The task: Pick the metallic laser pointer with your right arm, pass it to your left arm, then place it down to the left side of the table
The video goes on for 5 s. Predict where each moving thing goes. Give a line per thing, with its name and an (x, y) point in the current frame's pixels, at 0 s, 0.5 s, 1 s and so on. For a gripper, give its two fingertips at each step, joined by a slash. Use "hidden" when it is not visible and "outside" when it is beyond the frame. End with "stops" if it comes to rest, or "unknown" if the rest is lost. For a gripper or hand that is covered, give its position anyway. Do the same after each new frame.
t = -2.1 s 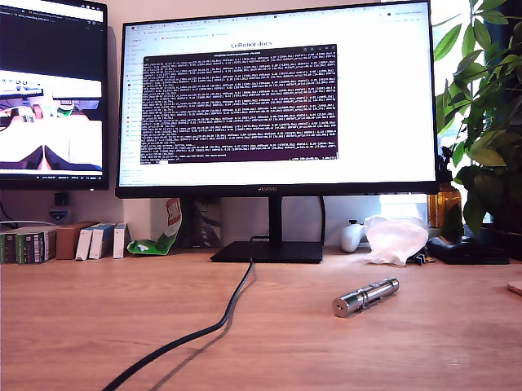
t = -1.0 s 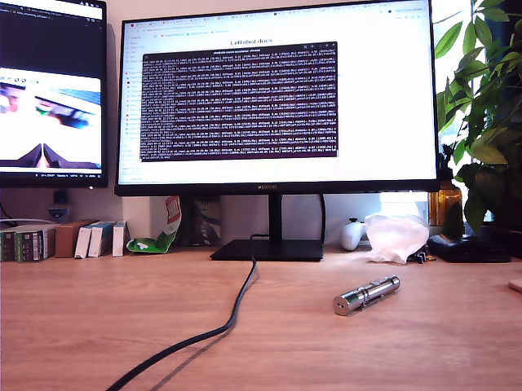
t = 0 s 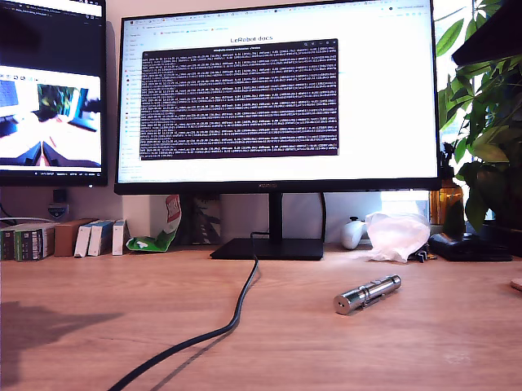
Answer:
metallic laser pointer: (368, 295) (368, 295) (368, 295) (368, 295) (367, 295) (365, 289) (343, 231) (264, 99) hidden hidden hidden
left gripper: (39, 47)/(42, 42) (44, 116)/(49, 111) (47, 157)/(52, 152) (47, 157)/(52, 152) (47, 157)/(52, 151) (50, 152)/(55, 146) (71, 109)/(76, 103) (107, 15)/(113, 9) outside outside outside
right gripper: (453, 57)/(458, 64) (424, 149)/(430, 153) (400, 226)/(408, 229) (374, 265)/(391, 276) (346, 281)/(373, 302) (336, 289)/(355, 303) (304, 225)/(312, 231) (237, 81)/(243, 87) outside outside outside

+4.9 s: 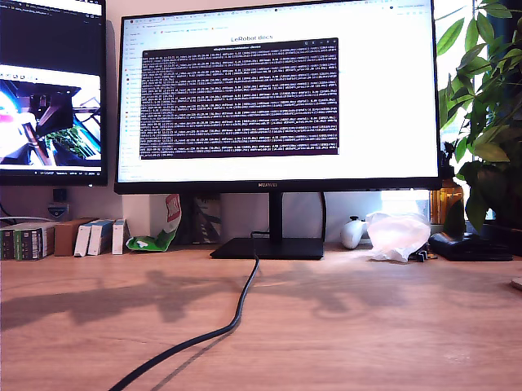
metallic laser pointer: hidden hidden hidden hidden (84, 2) (82, 32) (48, 49) (16, 83) (15, 139) (20, 199) (22, 263)
left gripper: outside outside outside outside outside (98, 34)/(104, 27) (54, 69)/(63, 65) (17, 123)/(30, 117) (11, 179)/(26, 173) (9, 230)/(26, 226) (3, 267)/(17, 262)
right gripper: outside outside outside outside (329, 18)/(332, 21) (361, 29)/(366, 33) (410, 30)/(415, 34) outside outside outside outside

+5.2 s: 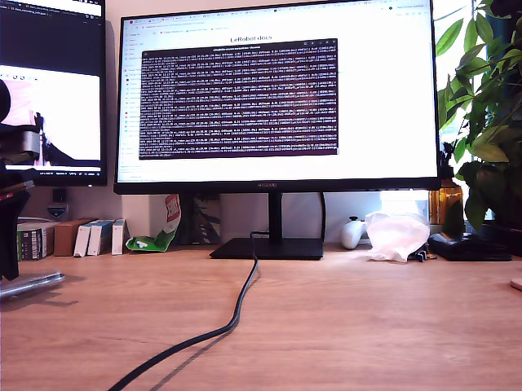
left gripper: (1, 281)/(14, 277) (0, 262)/(12, 258) (0, 239)/(30, 233) (0, 224)/(19, 219) (13, 183)/(25, 179) (29, 138)/(36, 134) (21, 144)/(26, 141) outside outside outside outside

